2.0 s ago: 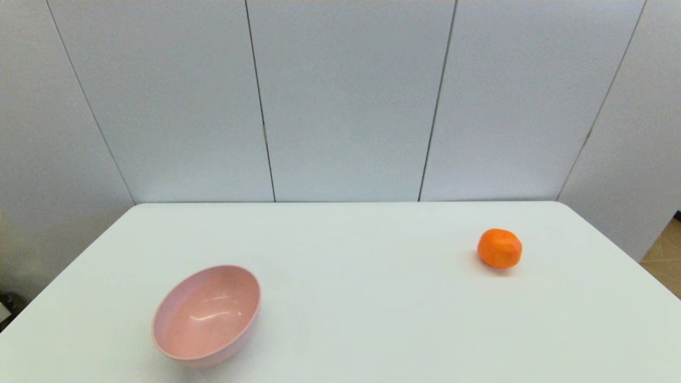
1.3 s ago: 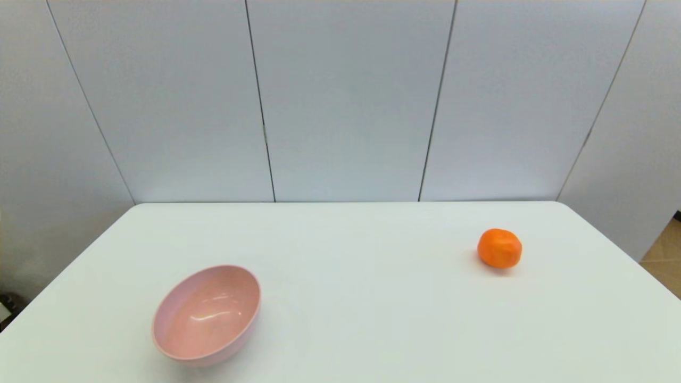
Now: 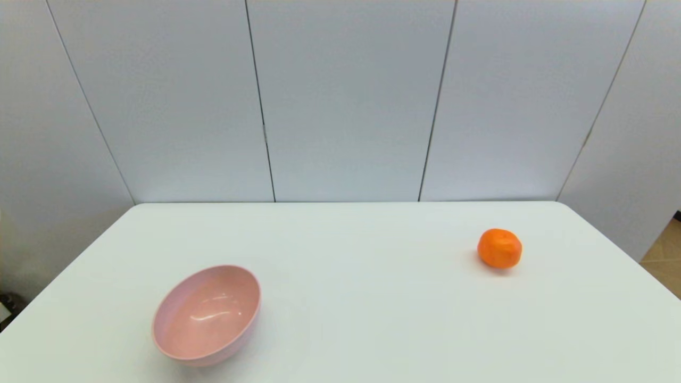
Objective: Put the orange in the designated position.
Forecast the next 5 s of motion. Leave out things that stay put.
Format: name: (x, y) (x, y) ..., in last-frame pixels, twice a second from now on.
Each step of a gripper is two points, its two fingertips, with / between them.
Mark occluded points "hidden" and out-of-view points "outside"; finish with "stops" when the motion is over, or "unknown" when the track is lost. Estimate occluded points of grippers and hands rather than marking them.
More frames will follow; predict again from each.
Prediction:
robot's right gripper: outside outside (610, 257)/(677, 232) (534, 225)/(582, 205) (503, 226)/(544, 207) (493, 239)/(532, 220) (487, 248)/(524, 230) (482, 254)/(518, 236) (478, 257)/(513, 239) (476, 257)/(511, 240) (482, 254)/(506, 242)

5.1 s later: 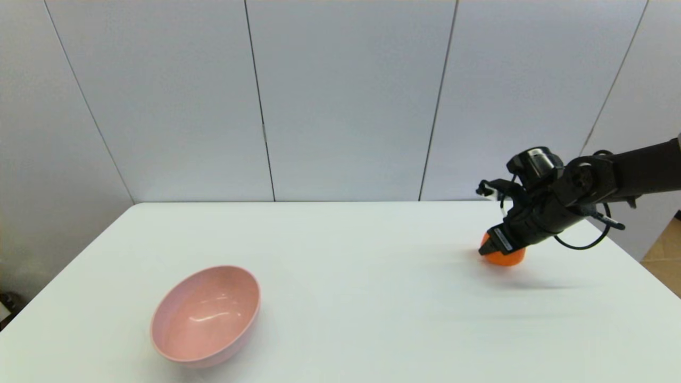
orange: (502, 246) (484, 217) (431, 198) (380, 198) (355, 209) (336, 220) (317, 232) (309, 233) (302, 232) (289, 228) (275, 223)
robot's right gripper: (483, 253)/(507, 242) (465, 226)/(489, 212) (413, 205)/(434, 188) (362, 206)/(383, 187) (327, 227)/(348, 204) (307, 242)/(327, 217) (298, 247)/(318, 222) (289, 254)/(310, 228) (285, 251)/(305, 225) (268, 233)/(290, 208) (254, 229)/(276, 205)

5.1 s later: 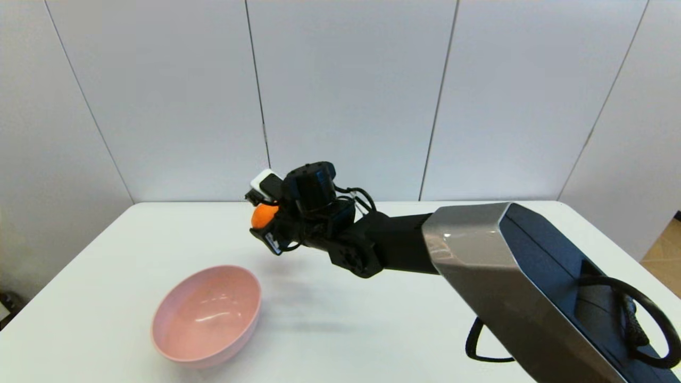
orange: (271, 221) (266, 229) (261, 237) (260, 240) (256, 242) (250, 244) (252, 247) (252, 248) (252, 248) (252, 248) (244, 246)
robot's right gripper: (250, 230)/(273, 206) (239, 238)/(263, 214) (240, 245)/(263, 221) (240, 248)/(263, 225) (237, 251)/(259, 227) (228, 254)/(251, 229) (230, 257)/(252, 232) stops

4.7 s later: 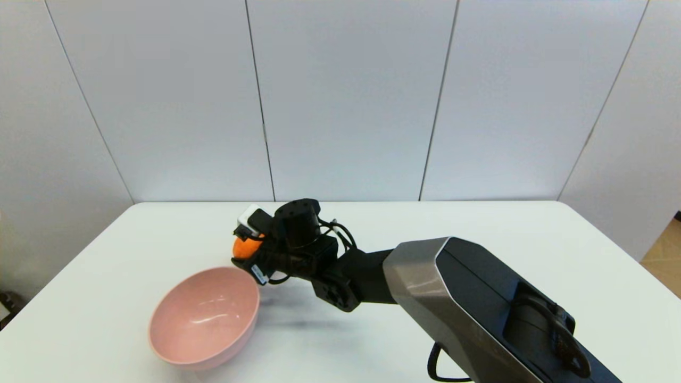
orange: (252, 248) (240, 245) (236, 245) (247, 246) stops
robot's right gripper: (232, 258)/(254, 234) (228, 263)/(254, 233) (227, 264)/(256, 230) (231, 262)/(261, 226) (254, 247)/(284, 214) (287, 219)/(319, 186) (368, 170)/(406, 140) (500, 167)/(548, 141) (560, 195)/(616, 167) (612, 242)/(676, 213) (659, 291)/outside

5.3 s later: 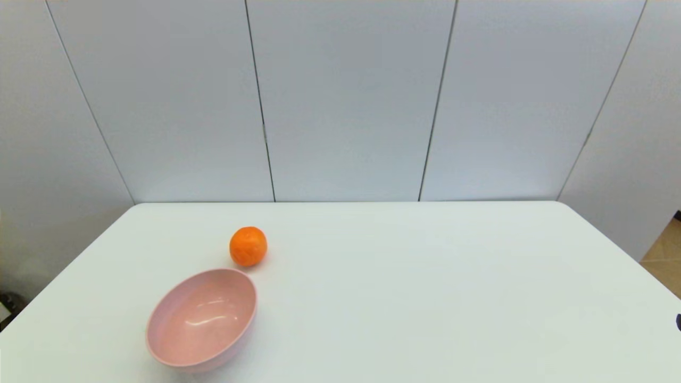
robot's right gripper: (679, 320)/outside outside outside outside outside outside outside outside outside outside outside

